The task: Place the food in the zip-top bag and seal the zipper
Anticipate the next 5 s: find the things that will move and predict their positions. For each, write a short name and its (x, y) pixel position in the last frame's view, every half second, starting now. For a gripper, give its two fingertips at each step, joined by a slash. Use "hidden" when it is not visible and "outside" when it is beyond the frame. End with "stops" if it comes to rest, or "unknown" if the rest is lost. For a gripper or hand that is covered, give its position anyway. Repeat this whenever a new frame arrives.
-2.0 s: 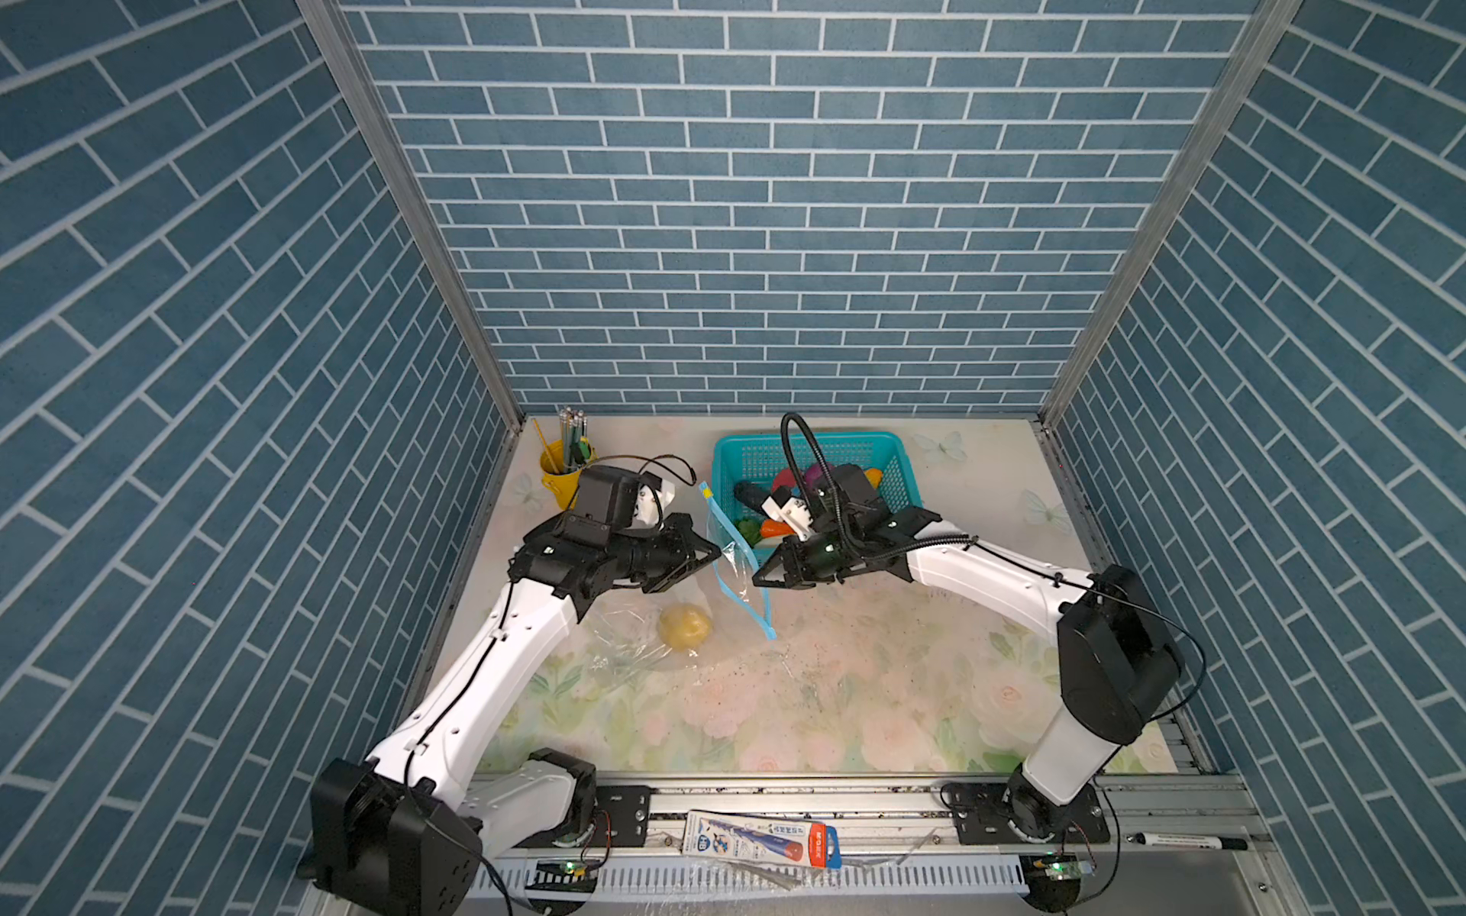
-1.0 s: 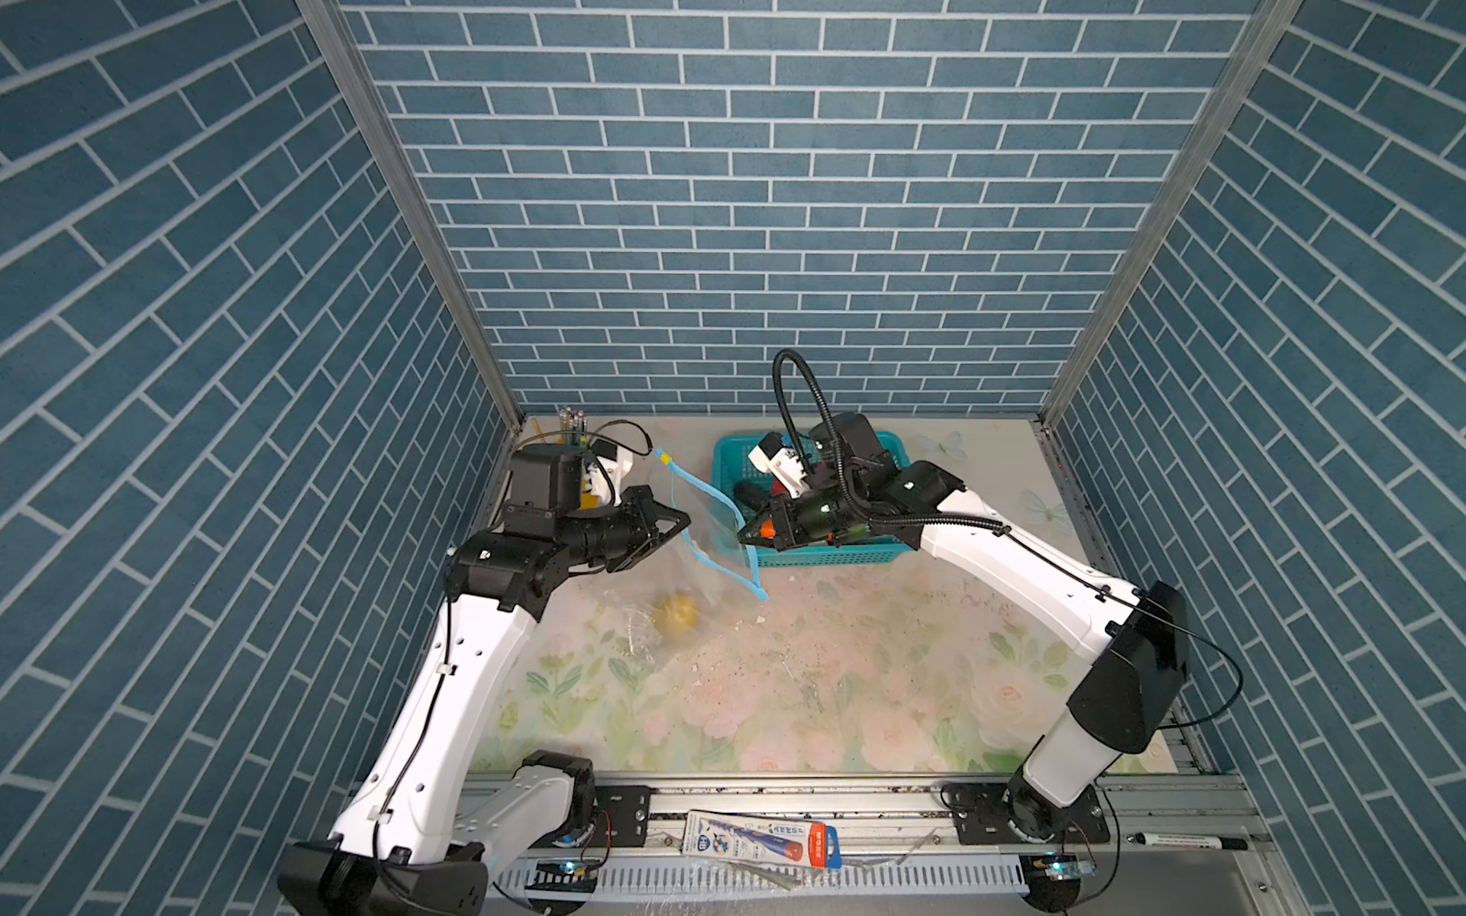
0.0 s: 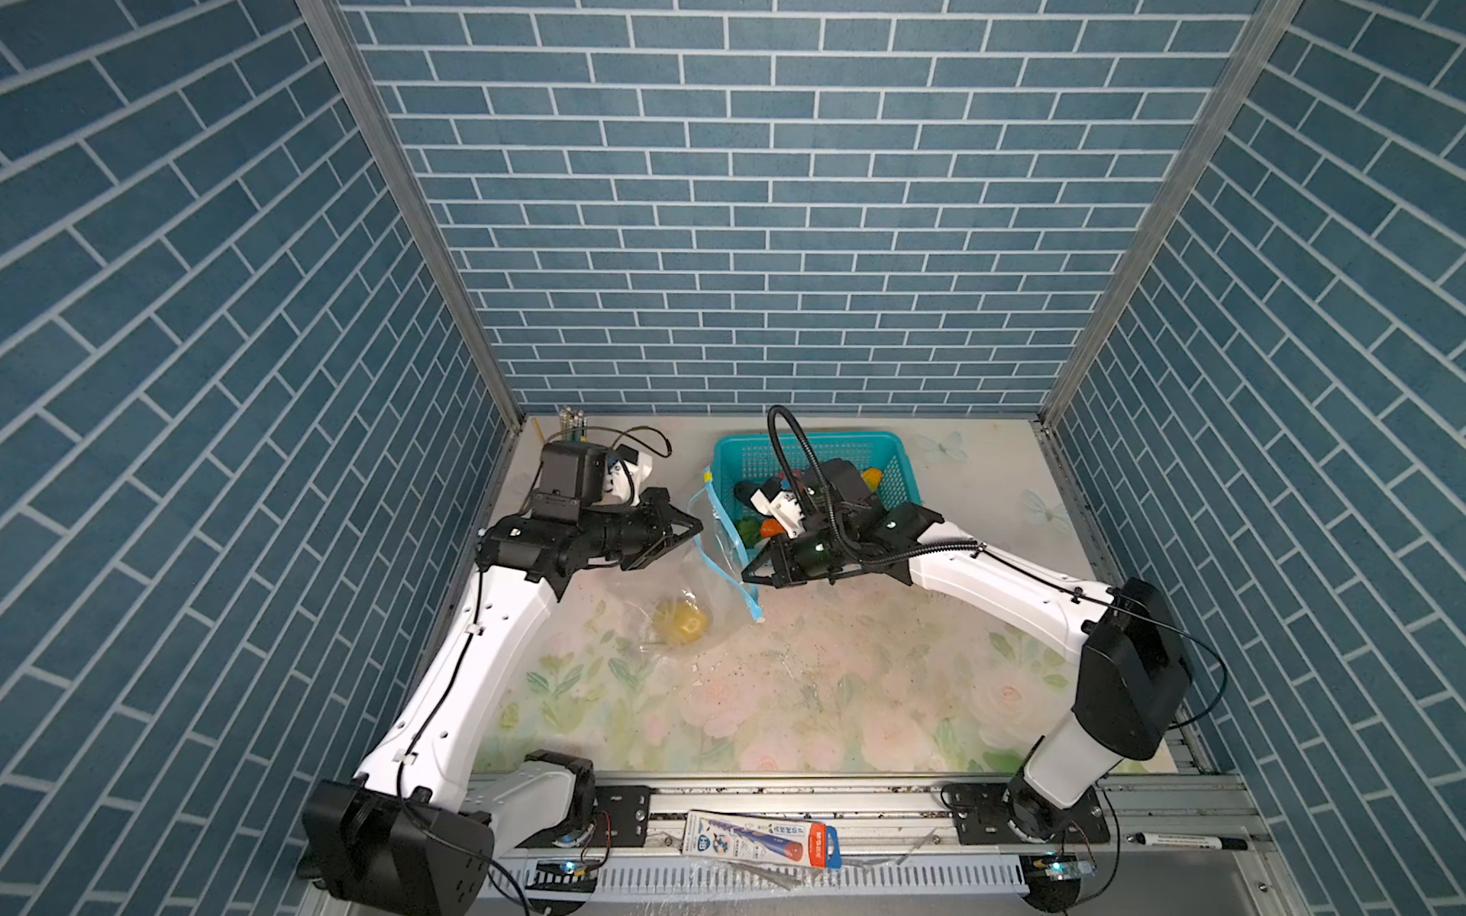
robot's left gripper: (701, 525)/(701, 525) (727, 540)/(727, 540) stops
robot's right gripper: (744, 577)/(744, 577) (762, 582)/(766, 582) (797, 543)/(818, 539) (793, 511)/(818, 506) (781, 493)/(814, 485) (777, 493)/(810, 485) (775, 490)/(809, 482) (774, 490)/(808, 483) (775, 491)/(803, 486) (773, 482)/(800, 478) (777, 470)/(805, 467)

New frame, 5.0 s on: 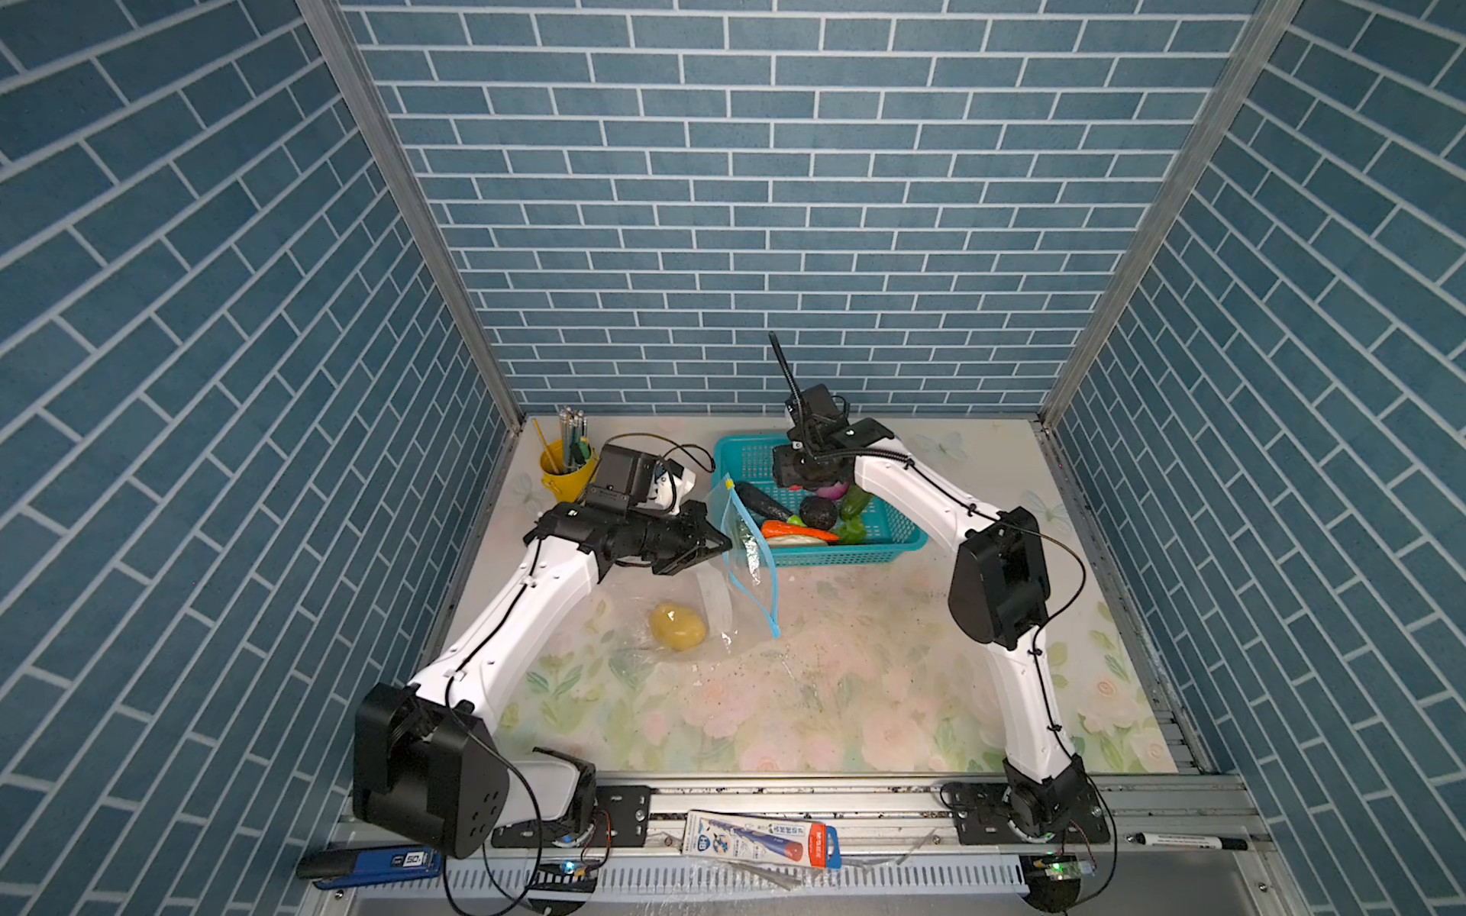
red toy fruit: (793, 472) (804, 476) (784, 518) (769, 538) (761, 550) (755, 561) stops
robot's right gripper: (777, 470)/(805, 467) (791, 479)/(821, 476) (777, 529)/(804, 521) (765, 548)/(787, 535) (750, 568)/(771, 556) (747, 577)/(767, 565) stops

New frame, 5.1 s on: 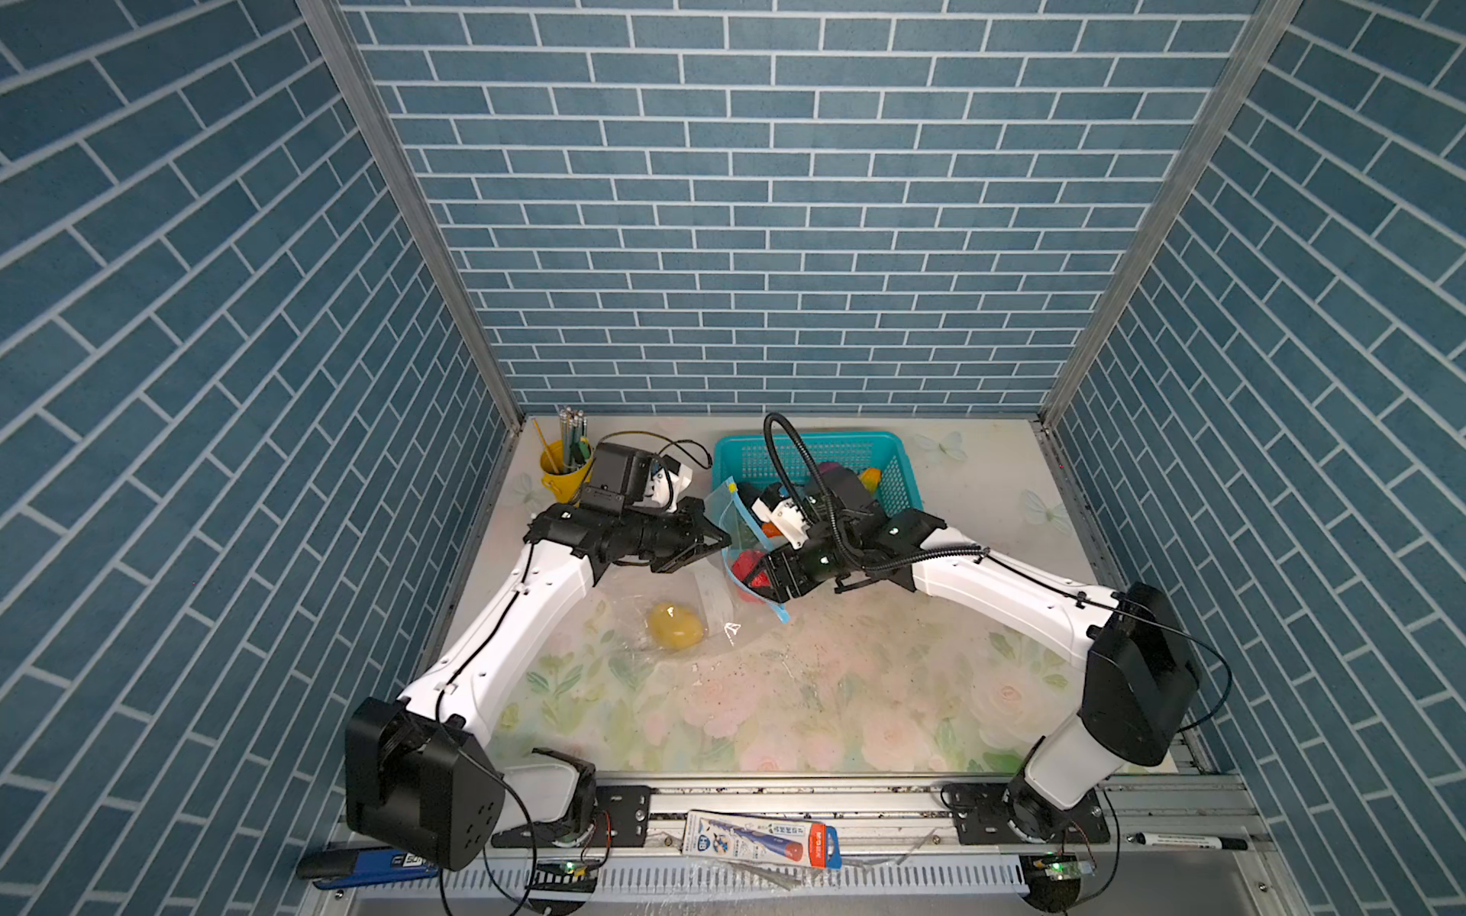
red toy fruit: (751, 570) (732, 595) (711, 605) stops
robot's right gripper: (744, 586)/(770, 572) (744, 586)/(771, 571) (743, 581)/(770, 566) (772, 539)/(802, 523) (802, 508)/(838, 494) (808, 489)/(850, 473) (811, 479)/(851, 466) (814, 480)/(855, 467) (808, 480)/(850, 468) stops

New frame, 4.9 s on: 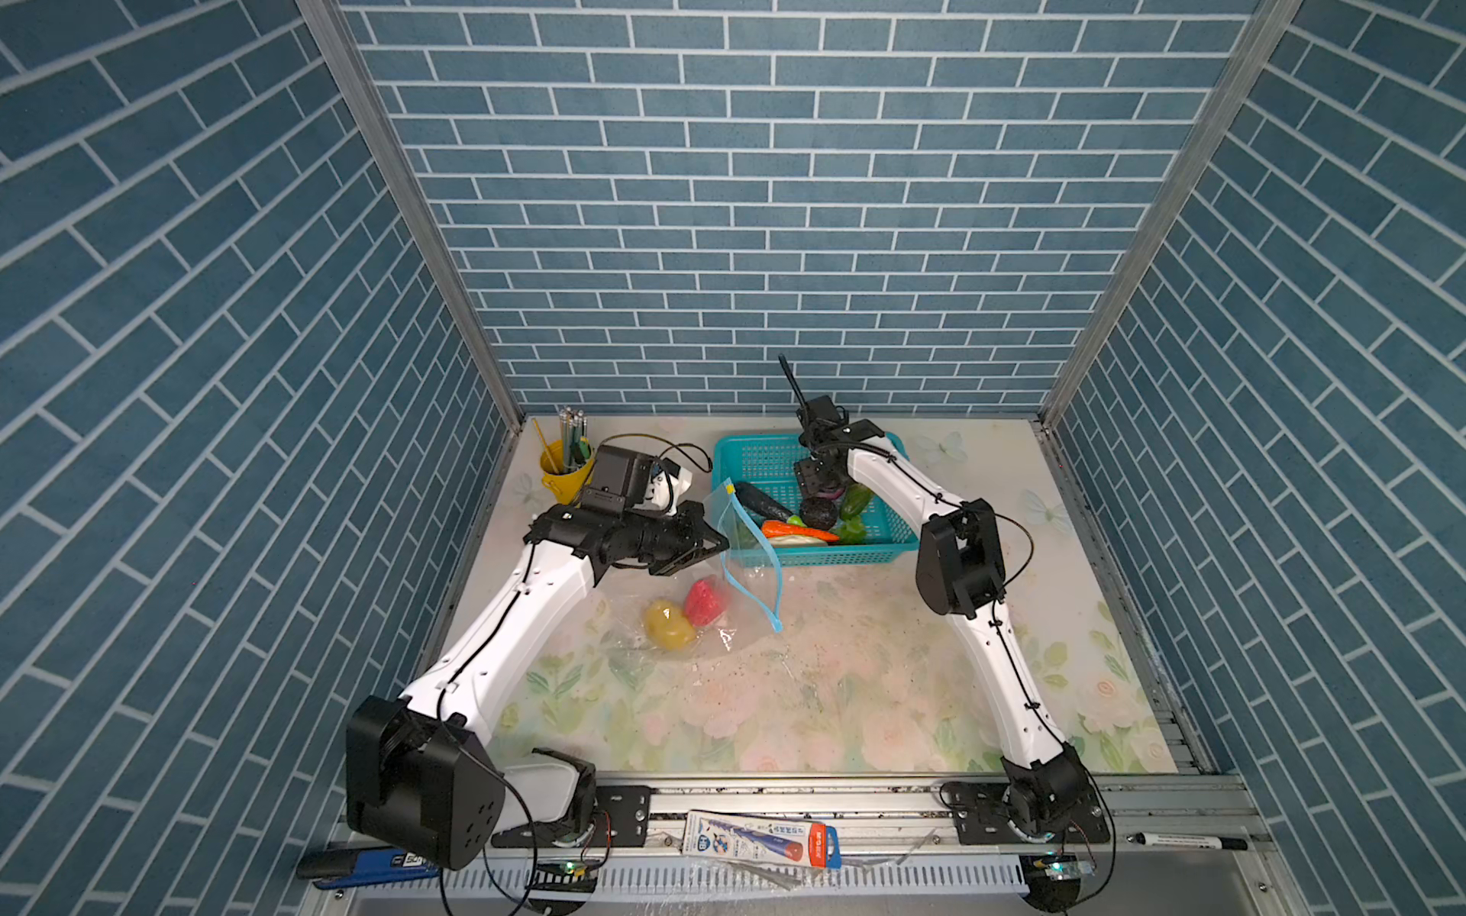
purple onion: (825, 488) (822, 486) (814, 481) (812, 479) (814, 485) (802, 506) (783, 540) (777, 563) (769, 569) stops
robot's right gripper: (808, 484)/(843, 474) (800, 485)/(834, 476) (793, 479)/(827, 478) (788, 467)/(819, 472) (793, 470)/(822, 480) (781, 503)/(809, 508) (761, 536)/(789, 535) (752, 562)/(781, 557) (746, 569)/(775, 562) (741, 578)/(772, 568) (742, 582)/(774, 570)

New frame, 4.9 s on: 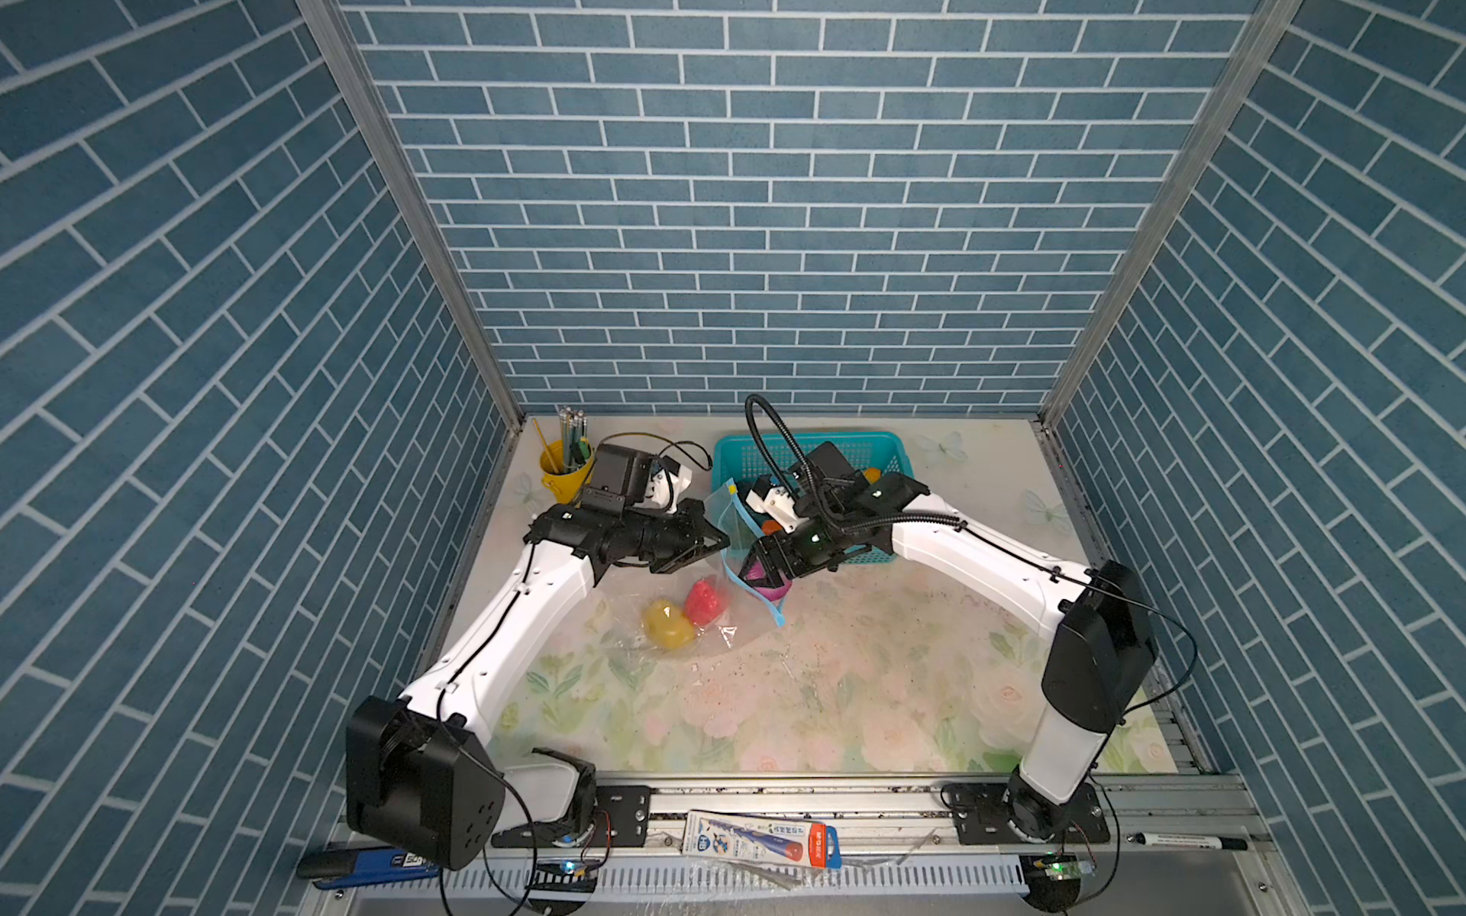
purple onion: (767, 579) (767, 579) (752, 590) (734, 602) stops
robot's right gripper: (742, 581)/(773, 570) (742, 583)/(774, 570) (740, 585)/(778, 568) (742, 585)/(777, 569) (763, 553)/(797, 537) (797, 528)/(832, 519) (811, 512)/(847, 506) (808, 513)/(843, 512) (798, 518)/(832, 518) (792, 514)/(825, 516) (808, 509)/(842, 503)

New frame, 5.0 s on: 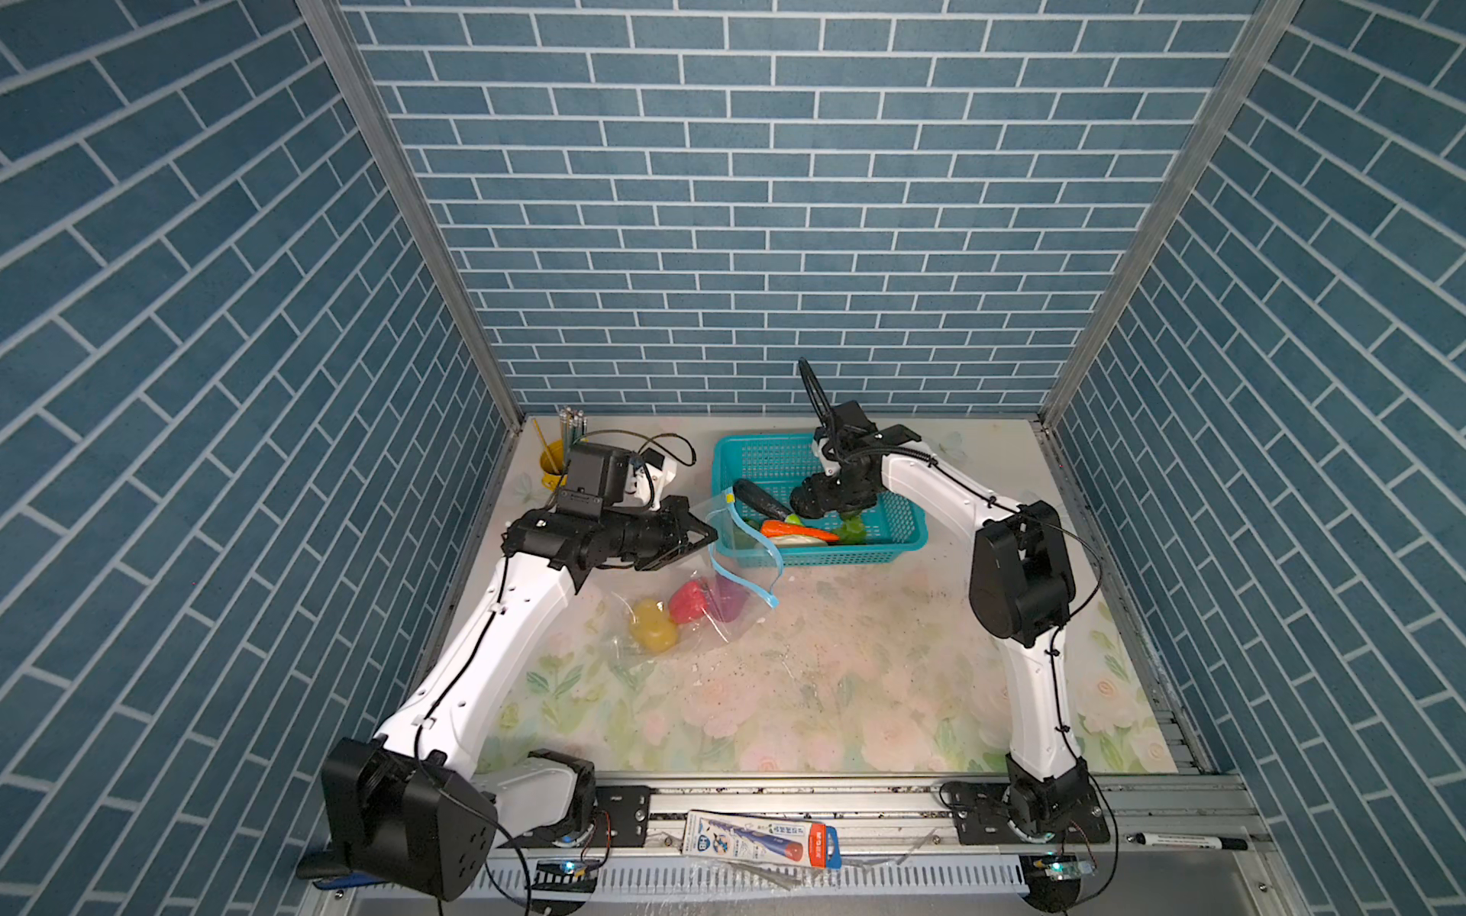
dark round avocado: (806, 502) (809, 502) (809, 502) (809, 501) (811, 496) (811, 485) (812, 484) (815, 477) (815, 471) (807, 486) (786, 518)
robot's right gripper: (808, 509)/(842, 503) (796, 495)/(830, 482) (797, 504)/(820, 495) (797, 505)/(819, 497) (800, 499)/(824, 494) (795, 480)/(819, 481) (797, 480)/(818, 492) (805, 453)/(820, 471) (814, 446)/(826, 467) (801, 469)/(818, 486) (775, 510)/(796, 518)

